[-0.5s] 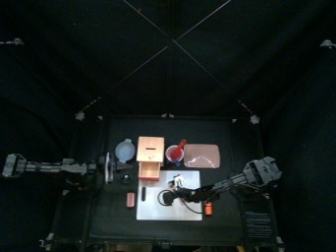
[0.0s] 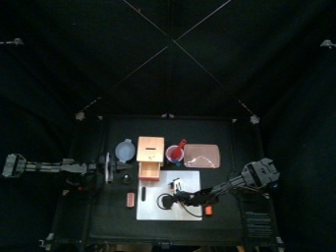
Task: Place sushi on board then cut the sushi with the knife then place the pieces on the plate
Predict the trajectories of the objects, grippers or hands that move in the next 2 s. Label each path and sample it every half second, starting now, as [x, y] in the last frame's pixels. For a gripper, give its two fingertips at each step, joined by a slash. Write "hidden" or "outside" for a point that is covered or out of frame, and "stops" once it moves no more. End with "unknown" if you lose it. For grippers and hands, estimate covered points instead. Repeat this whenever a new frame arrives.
right gripper: [169, 204]/[169, 193] [167, 210]/[169, 197] [170, 199]/[170, 184] [180, 172]/[182, 158] [187, 152]/[193, 138]

